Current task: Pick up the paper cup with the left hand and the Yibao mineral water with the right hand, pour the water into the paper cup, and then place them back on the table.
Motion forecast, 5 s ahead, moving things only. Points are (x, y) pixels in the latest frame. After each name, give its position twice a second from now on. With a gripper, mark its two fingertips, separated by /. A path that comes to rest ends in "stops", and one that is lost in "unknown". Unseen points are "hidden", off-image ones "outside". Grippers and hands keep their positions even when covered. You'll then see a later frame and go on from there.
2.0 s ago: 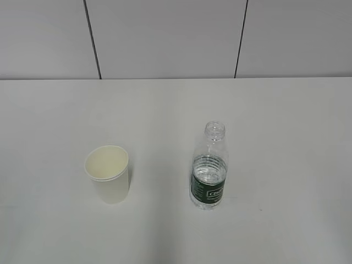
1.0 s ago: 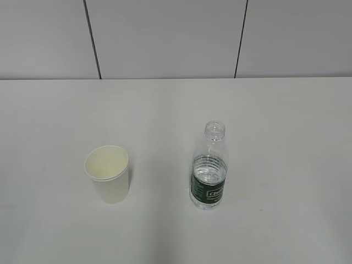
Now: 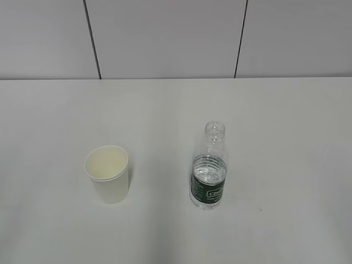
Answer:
robot's left gripper: outside outside outside outside outside outside/(6, 123) (15, 161)/(41, 170) (41, 193)/(61, 209) (60, 181)/(78, 202) (67, 171)/(86, 192) (71, 165)/(89, 186)

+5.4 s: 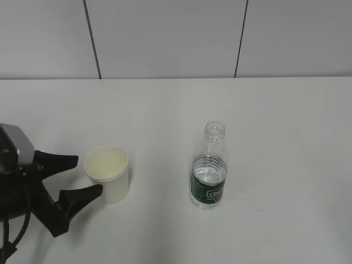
robot's left gripper: (79, 165)/(96, 186) (95, 172)/(112, 192) (98, 171)/(115, 190) (106, 176)/(122, 196) (104, 174)/(121, 193) (105, 175)/(119, 190) (111, 169)/(123, 186) (114, 172)/(126, 191) stops

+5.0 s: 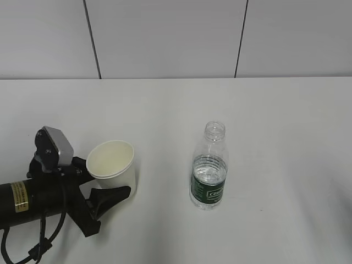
clear water bottle with green label: (210, 168) (210, 168) (210, 168) (210, 168) (210, 168) (210, 168) (210, 167) (209, 162) stops
robot's right gripper: outside outside (320, 163)/outside (262, 171)/(289, 149) (231, 188)/(251, 161) (217, 195)/(234, 169) (210, 194)/(226, 170) (204, 183)/(220, 159) (199, 177)/(215, 153) (199, 186)/(213, 164) (201, 182)/(213, 165)

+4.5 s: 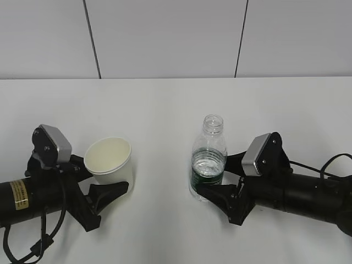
white paper cup: (111, 167) (114, 171) (116, 176) (126, 182) (135, 177) (146, 176) (158, 170) (167, 165) (172, 161) stops
clear water bottle with green label: (208, 160) (209, 159) (209, 158) (209, 158) (213, 153) (214, 148) (211, 136) (209, 125) (207, 116) (205, 109) (203, 106)
robot's left gripper: (111, 169)/(124, 185) (111, 169)/(124, 185) (117, 176)/(128, 195) (125, 183)/(134, 203) (136, 177)/(146, 196) (145, 177)/(155, 197) (157, 164)/(167, 182) (168, 164)/(177, 182) (173, 161)/(181, 179) (173, 161)/(181, 180) (172, 164)/(180, 183)
robot's right gripper: (199, 186)/(213, 164) (201, 182)/(213, 165) (201, 182)/(214, 164) (202, 180)/(214, 164) (207, 174)/(218, 158) (209, 168)/(220, 150) (209, 157)/(220, 139) (206, 137)/(217, 119) (206, 126)/(216, 108) (207, 123)/(215, 104) (206, 112)/(213, 92)

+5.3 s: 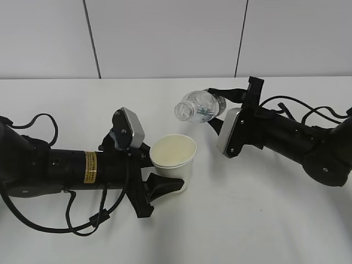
robot's right gripper: (206, 112)/(213, 92) (207, 112)/(212, 92) (207, 107)/(211, 87) (206, 102)/(210, 83) (206, 103)/(208, 84) (206, 103)/(208, 84) (206, 101)/(207, 83) stops

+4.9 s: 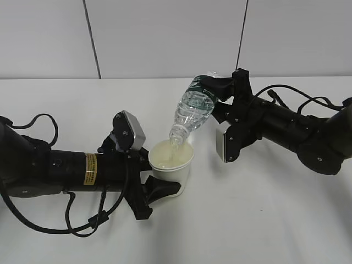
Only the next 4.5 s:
white paper cup: (172, 168) (171, 168) (171, 168) (171, 167) (170, 165) (170, 163) (169, 161) (160, 146) (151, 140) (141, 134)
clear water bottle with green label: (196, 105) (196, 105) (196, 105) (197, 103) (197, 99) (198, 97) (213, 103) (214, 109) (211, 119) (208, 129)
robot's left gripper: (169, 168)/(177, 186) (168, 168)/(177, 187) (168, 169)/(176, 187) (168, 169)/(176, 187) (168, 168)/(176, 186) (167, 165)/(176, 182) (167, 162)/(176, 179) (156, 147)/(168, 162) (140, 135)/(153, 148) (139, 136)/(153, 149)
robot's right gripper: (206, 99)/(205, 82) (206, 99)/(205, 82) (206, 98)/(205, 82) (206, 98)/(205, 81) (206, 98)/(206, 81) (203, 100)/(209, 80) (213, 119)/(224, 103) (206, 128)/(220, 116) (199, 141)/(210, 128) (201, 149)/(213, 137)

